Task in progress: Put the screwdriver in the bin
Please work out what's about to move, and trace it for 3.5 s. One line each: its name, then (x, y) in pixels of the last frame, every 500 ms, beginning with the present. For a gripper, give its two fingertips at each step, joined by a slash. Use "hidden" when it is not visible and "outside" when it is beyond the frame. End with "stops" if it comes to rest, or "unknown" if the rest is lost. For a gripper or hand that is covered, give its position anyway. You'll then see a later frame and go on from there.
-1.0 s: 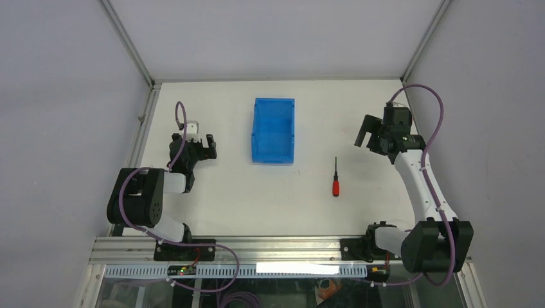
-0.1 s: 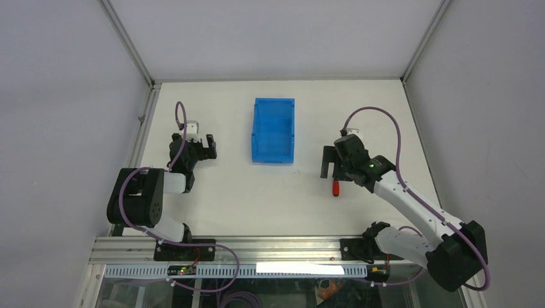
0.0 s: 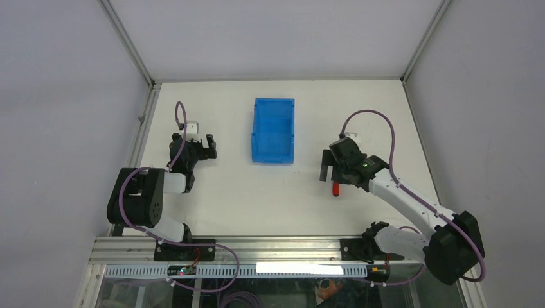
red-handled screwdriver: (336, 178) (336, 178) (342, 165) (325, 132) (277, 119) (272, 139) stops
robot's right gripper: (324, 175)/(349, 178) (334, 185)/(342, 187) (342, 173)/(345, 174) (328, 130)/(332, 131) (275, 124)/(278, 124) (272, 145)/(275, 144) (270, 144)/(280, 142) (270, 116)/(296, 112)

